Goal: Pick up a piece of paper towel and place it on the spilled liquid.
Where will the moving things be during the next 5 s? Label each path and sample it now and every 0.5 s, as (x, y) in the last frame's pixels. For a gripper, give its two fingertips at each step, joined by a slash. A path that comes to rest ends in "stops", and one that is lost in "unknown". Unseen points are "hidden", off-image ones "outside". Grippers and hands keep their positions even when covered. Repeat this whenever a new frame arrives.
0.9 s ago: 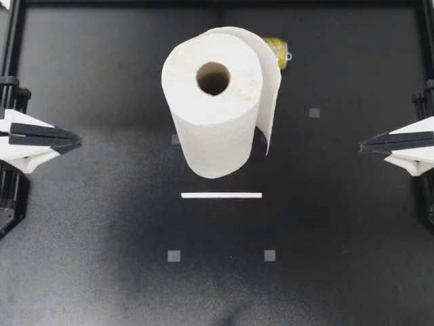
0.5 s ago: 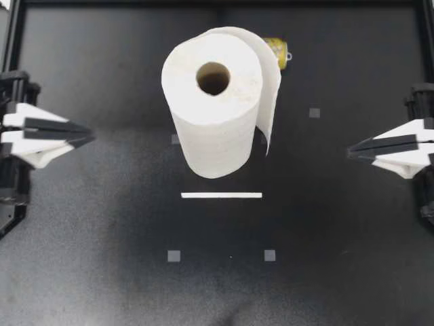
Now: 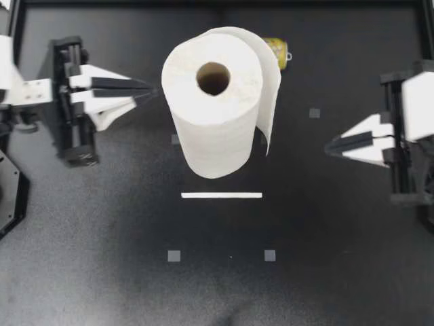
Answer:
white paper towel sheet: (261, 80) (261, 80) (261, 80) (261, 80) (262, 79) (262, 76) (261, 78) (268, 93) (300, 100) (355, 86) (396, 71)
left gripper: (157, 88)/(157, 93) (167, 82)/(168, 87) (178, 76)/(178, 81) (181, 75)/(181, 80) (182, 75)/(182, 80) (182, 75)/(182, 80) (184, 75)/(184, 80) (185, 75)/(185, 81) stops
right gripper: (325, 152)/(325, 147) (316, 152)/(319, 144) (306, 152)/(314, 141) (282, 135)/(307, 119) (264, 112)/(300, 93) (265, 89)/(290, 78) (272, 87)/(280, 87) (282, 101)/(286, 100) (323, 104)/(326, 103) (386, 98)/(389, 96) (433, 84)/(433, 81)

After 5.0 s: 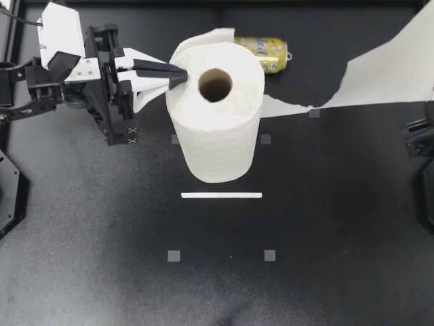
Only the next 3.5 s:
white paper towel sheet: (396, 71) (370, 71) (348, 85) (327, 92) (322, 85) (319, 77) (320, 74) (318, 82)
right gripper: (433, 84)/(433, 81) (393, 81)/(394, 78) (370, 81)/(371, 76) (360, 80)/(363, 76) (350, 67)/(352, 63) (332, 55)/(335, 51) (325, 51)/(327, 46) (321, 51)/(328, 30)

